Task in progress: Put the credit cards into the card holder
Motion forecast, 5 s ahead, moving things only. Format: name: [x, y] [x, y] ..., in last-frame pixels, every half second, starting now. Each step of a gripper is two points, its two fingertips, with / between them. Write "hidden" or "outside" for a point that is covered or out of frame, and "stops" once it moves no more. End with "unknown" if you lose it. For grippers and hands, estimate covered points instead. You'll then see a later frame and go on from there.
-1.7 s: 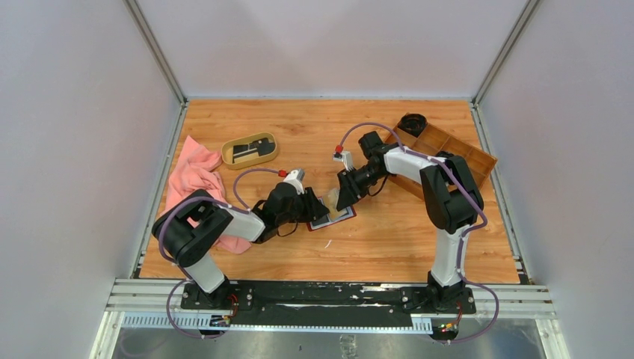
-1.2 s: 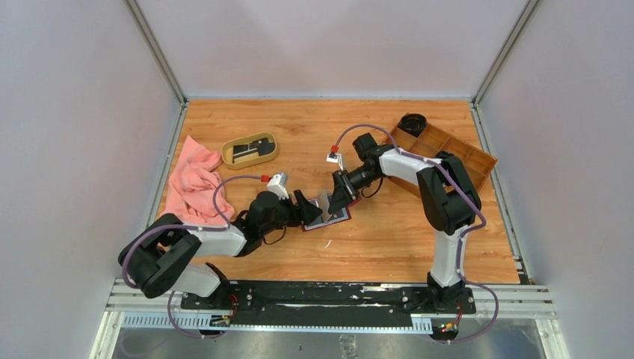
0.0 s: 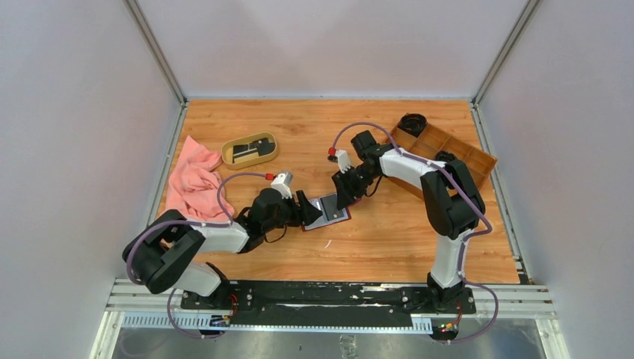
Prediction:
robot's left gripper: [308, 211]/[321, 211] [312, 211]/[322, 211] [313, 210]/[323, 210] [313, 210]/[323, 210] [314, 210]/[324, 210] [309, 212]/[320, 210] [308, 213]/[317, 209] [305, 213]/[312, 209] [292, 207]/[304, 204] [297, 210]/[309, 208] [301, 212]/[312, 210]
robot's right gripper: [338, 208]/[344, 203] [338, 209]/[343, 205] [337, 203]/[342, 199] [336, 209]/[342, 205] [331, 211]/[335, 209] [321, 217]/[324, 216] [319, 218]/[322, 217] [319, 219]/[322, 218] [325, 212]/[328, 210] [330, 212]/[334, 209] [330, 212]/[334, 209]

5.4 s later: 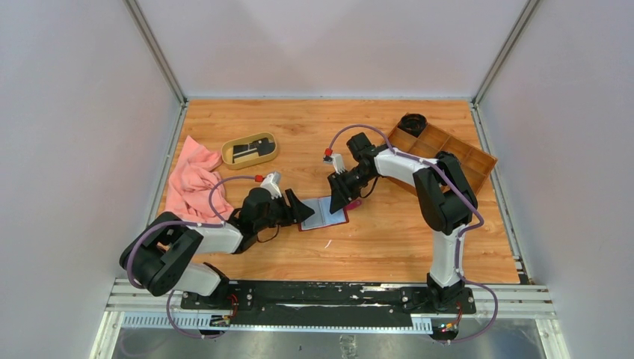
robot's left gripper: [303, 213]/[314, 210] [305, 211]/[316, 209] [315, 208]/[321, 207] [328, 208]/[336, 206] [322, 203]/[333, 202] [319, 207]/[329, 206] [319, 206]/[330, 205] [321, 207]/[329, 206] stops
robot's right gripper: [331, 212]/[334, 209] [331, 213]/[335, 211] [332, 213]/[336, 210] [336, 209]/[340, 207] [333, 209]/[336, 207] [331, 210]/[334, 209] [330, 212]/[333, 211] [330, 212]/[332, 211] [331, 210]/[334, 209] [330, 205]/[334, 204] [324, 193]/[330, 192]

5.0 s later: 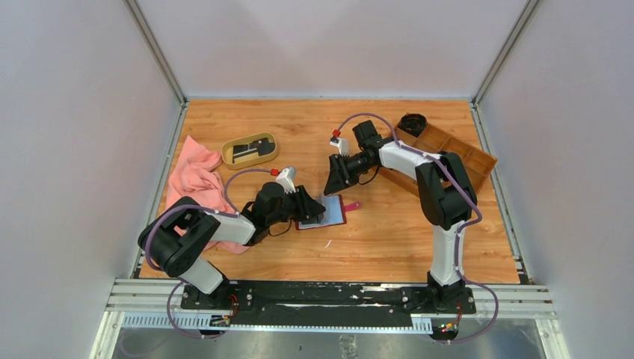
yellow oval tray: [250, 151] [250, 151] [250, 151] [250, 151] [250, 151] [250, 151] [250, 151] [259, 158] [273, 170] [276, 178] [274, 178]
robot's left gripper: [319, 208]/[324, 207] [319, 208]/[324, 207] [308, 209]/[315, 207] [284, 202]/[296, 202] [249, 168]/[277, 169] [242, 134]/[269, 134] [258, 136]/[268, 136] [268, 157]/[270, 157] [288, 186]/[290, 186] [280, 166]/[293, 167] [261, 165]/[281, 171]
robot's right gripper: [324, 193]/[330, 192] [326, 195]/[332, 194] [332, 197]/[337, 195] [337, 184]/[341, 179] [347, 178]/[353, 158] [356, 189]/[360, 172] [360, 190]/[363, 176] [360, 197]/[363, 185] stops

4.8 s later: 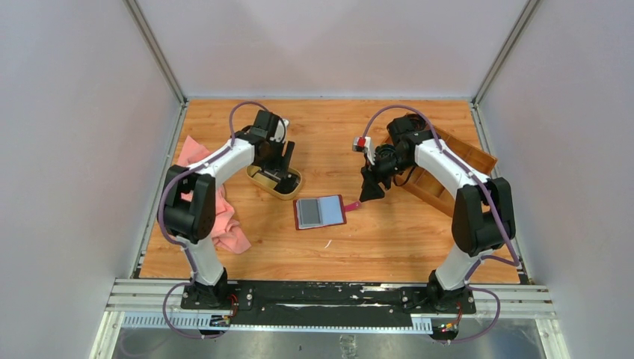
robot's left gripper: [265, 165]/[285, 171] [262, 161]/[278, 171] [262, 162]/[277, 173] [263, 162]/[277, 172] [265, 164]/[276, 171] [265, 162]/[276, 169] [265, 157]/[276, 163] [265, 149]/[277, 155] [264, 139]/[277, 143] [267, 157]/[279, 158] [271, 160]/[282, 159]
robot's right gripper: [360, 200]/[362, 189] [360, 201]/[362, 191] [360, 200]/[361, 191] [360, 201]/[361, 191] [360, 201]/[362, 191] [360, 201]/[361, 191] [359, 201]/[360, 191] [357, 197]/[358, 188] [353, 197]/[354, 188] [315, 186]/[318, 181] [284, 174]/[289, 172]

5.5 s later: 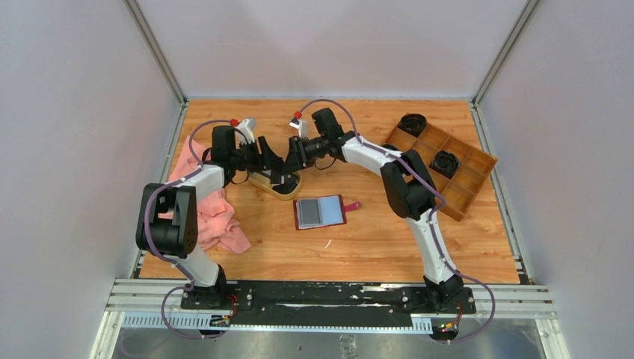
white card with black stripe: [274, 175] [274, 175] [275, 174] [276, 174] [276, 174] [276, 174] [277, 174] [280, 174] [281, 169] [284, 160] [295, 150]
robot's left gripper: [273, 163]/[283, 161] [272, 162]/[282, 161] [271, 161]/[281, 159] [271, 161]/[280, 159] [271, 161]/[280, 159] [271, 161]/[280, 159] [272, 162]/[281, 160] [270, 162]/[282, 159] [261, 155]/[274, 151] [239, 140]/[255, 137] [241, 142]/[258, 137]
robot's right gripper: [281, 173]/[285, 172] [281, 175]/[284, 174] [281, 175]/[284, 174] [281, 174]/[284, 174] [282, 177]/[285, 176] [282, 177]/[285, 177] [284, 177]/[284, 177] [285, 178]/[285, 178] [287, 178]/[287, 178] [293, 168]/[293, 168] [302, 159]/[302, 159]

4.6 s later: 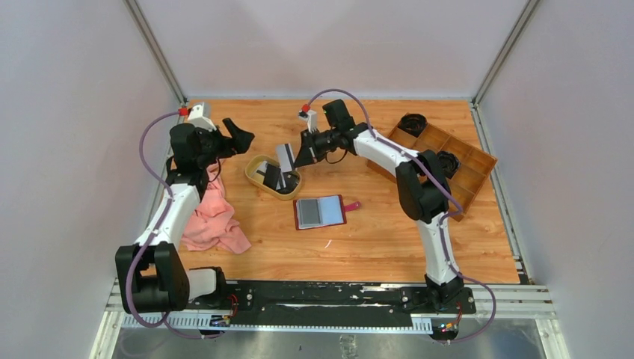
white card with black stripe: [285, 158] [298, 148] [311, 157] [314, 164] [315, 167] [317, 168] [319, 167] [322, 171] [340, 185] [339, 199] [336, 198]
robot's left gripper: [231, 138]/[253, 134] [251, 146]/[266, 142] [286, 159]/[295, 161] [309, 168]/[313, 169] [317, 174]/[317, 174] [318, 176]/[318, 176] [320, 173]/[320, 173] [319, 173]/[320, 174] [289, 171]/[304, 179] [282, 202]/[297, 205] [280, 208]/[294, 209]
robot's right gripper: [295, 165]/[295, 165] [307, 157]/[307, 157] [321, 167]/[321, 167] [324, 174]/[324, 174] [326, 176]/[325, 175] [335, 154]/[335, 151] [324, 153]/[324, 152] [323, 156]/[323, 156] [345, 172]/[345, 172] [342, 188]/[342, 188] [339, 191]/[339, 191]

